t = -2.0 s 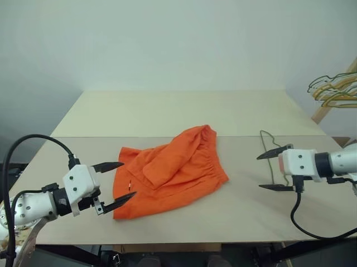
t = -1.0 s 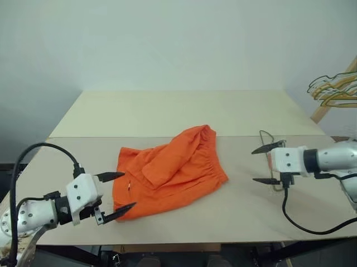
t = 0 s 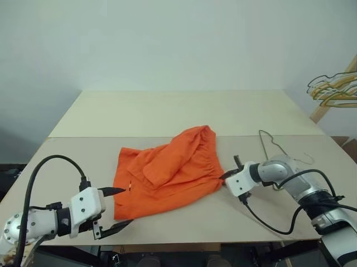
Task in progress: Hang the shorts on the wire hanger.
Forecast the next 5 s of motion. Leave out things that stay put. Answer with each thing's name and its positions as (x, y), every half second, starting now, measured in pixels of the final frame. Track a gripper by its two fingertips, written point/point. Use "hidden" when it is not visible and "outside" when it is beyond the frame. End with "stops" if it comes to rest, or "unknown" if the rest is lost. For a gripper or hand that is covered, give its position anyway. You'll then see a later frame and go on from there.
orange shorts: (170, 174) (168, 174) (166, 173) (166, 178) (173, 162) (170, 86) (170, 137) (172, 166) (172, 185) (170, 186) (169, 186)
green wire hanger: (278, 160) (277, 160) (275, 159) (274, 159) (277, 160) (269, 154) (269, 155) (272, 158) (274, 159) (272, 158) (269, 157)
left gripper: (126, 190)/(134, 219) (126, 197)/(131, 225) (130, 208)/(131, 216) (123, 215)/(123, 217) (136, 145)/(136, 149) (103, 75)/(104, 78) (119, 154)/(118, 163) (125, 202)/(123, 217) (127, 220)/(127, 249) (146, 178)/(154, 208) (156, 159)/(168, 189)
right gripper: (220, 177)/(222, 180) (217, 178)/(220, 181) (216, 179)/(218, 182) (220, 188)/(222, 192) (218, 147)/(218, 150) (229, 74)/(229, 77) (225, 136)/(228, 142) (228, 173)/(235, 183) (234, 187)/(249, 204) (243, 165)/(260, 168) (246, 161)/(260, 158)

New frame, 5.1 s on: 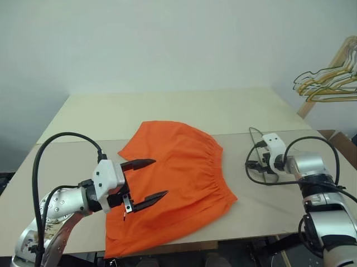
green wire hanger: (269, 156) (267, 156) (254, 144) (213, 99) (181, 96) (168, 98) (155, 95) (142, 92) (152, 95) (163, 96) (206, 110)
left gripper: (156, 161)/(168, 191) (158, 162)/(169, 193) (159, 151)/(171, 177) (158, 113)/(176, 116) (166, 108)/(174, 106) (160, 105)/(162, 103) (144, 103)/(146, 103) (128, 101)/(131, 103) (137, 103)/(139, 105) (147, 110)/(151, 115) (164, 146)/(172, 167)
right gripper: (245, 164)/(258, 162) (249, 162)/(252, 163) (246, 153)/(247, 155) (214, 124)/(216, 126) (191, 129)/(190, 131) (191, 137)/(190, 141) (199, 148)/(199, 156) (208, 160)/(209, 171) (198, 160)/(198, 166) (194, 158)/(194, 160) (221, 166)/(221, 168)

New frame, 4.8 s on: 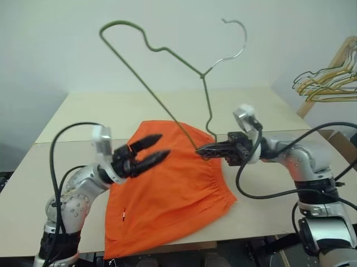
orange shorts: (169, 186) (169, 186) (164, 188) (166, 187) (167, 187) (167, 187) (167, 187) (167, 186) (173, 178) (173, 172) (170, 173)
green wire hanger: (178, 82) (248, 151) (270, 175) (260, 176) (248, 172) (237, 168) (226, 164) (218, 159) (218, 145) (212, 130) (202, 128)
left gripper: (162, 135)/(170, 151) (167, 163)/(175, 190) (168, 166)/(175, 194) (168, 169)/(175, 197) (168, 170)/(175, 198) (168, 171)/(176, 199) (169, 172)/(176, 199) (170, 173)/(178, 200) (171, 174)/(178, 202) (171, 123)/(181, 150) (172, 105)/(177, 132)
right gripper: (196, 150)/(196, 152) (258, 190)/(258, 192) (285, 211)/(285, 213) (277, 211)/(277, 213) (266, 204)/(266, 206) (254, 197)/(254, 199) (244, 192)/(244, 194) (234, 185)/(234, 187) (231, 173)/(231, 175) (231, 161)/(232, 163) (227, 157)/(228, 159)

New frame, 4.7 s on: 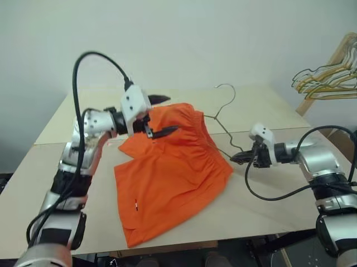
orange shorts: (171, 171) (169, 174) (166, 176) (164, 177) (162, 178) (158, 177) (156, 177) (157, 177) (162, 176) (165, 176) (168, 178)
green wire hanger: (208, 127) (198, 129) (190, 132) (186, 136) (180, 137) (172, 127) (170, 127) (167, 127) (160, 129) (161, 129) (159, 139)
left gripper: (171, 98)/(180, 127) (173, 109)/(174, 135) (174, 120)/(170, 141) (170, 129)/(172, 136) (166, 132)/(167, 136) (159, 126)/(160, 129) (157, 126)/(157, 129) (154, 127)/(155, 129) (144, 129)/(145, 131) (144, 130)/(145, 132) (141, 138)/(141, 140)
right gripper: (230, 158)/(230, 160) (225, 156)/(226, 158) (221, 155)/(222, 157) (219, 156)/(219, 159) (222, 153)/(219, 161) (236, 146)/(227, 160) (214, 161)/(206, 168) (210, 161)/(209, 163) (214, 154)/(214, 157) (217, 152)/(217, 155) (220, 149)/(220, 151)

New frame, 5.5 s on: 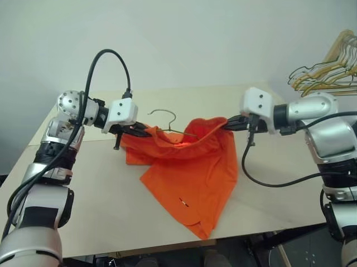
orange shorts: (188, 169) (189, 169) (188, 169) (187, 170) (196, 168) (204, 166) (207, 166) (207, 165) (209, 164) (211, 165) (220, 164)
green wire hanger: (168, 135) (173, 134) (177, 135) (180, 137) (192, 130) (204, 123) (210, 120) (213, 119) (215, 119) (217, 119) (235, 116)
left gripper: (151, 133)/(151, 136) (156, 133)/(156, 136) (160, 135)/(160, 138) (162, 139)/(162, 141) (158, 126)/(159, 139) (154, 114)/(156, 137) (152, 116)/(153, 135) (146, 124)/(147, 132) (142, 125)/(143, 131) (141, 117)/(143, 134) (143, 106)/(150, 133)
right gripper: (223, 125)/(222, 128) (219, 128)/(218, 134) (217, 129)/(215, 140) (216, 131)/(214, 145) (230, 127)/(228, 140) (243, 124)/(242, 136) (248, 123)/(247, 134) (251, 123)/(249, 134) (253, 123)/(251, 133) (254, 125)/(251, 135) (265, 132)/(261, 139)

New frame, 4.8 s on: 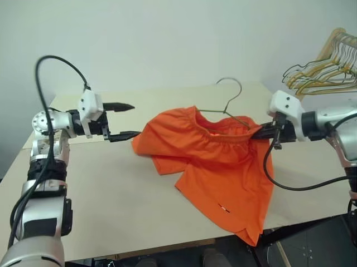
orange shorts: (213, 166) (230, 160) (295, 145) (326, 145) (330, 149) (331, 150) (331, 153) (332, 156) (335, 160) (337, 165) (341, 170)
green wire hanger: (219, 118) (258, 113) hidden hidden hidden hidden hidden hidden hidden hidden hidden
left gripper: (135, 107)/(142, 132) (154, 103)/(163, 133) (169, 103)/(178, 135) (176, 107)/(187, 138) (178, 110)/(188, 141) (179, 111)/(189, 142) (180, 108)/(190, 141) (179, 110)/(190, 142) (164, 114)/(177, 145) (150, 119)/(164, 147) (138, 126)/(153, 152)
right gripper: (255, 128)/(250, 137) (278, 137)/(276, 141) outside outside outside outside outside outside outside (268, 92)/(235, 112) (258, 98)/(230, 118)

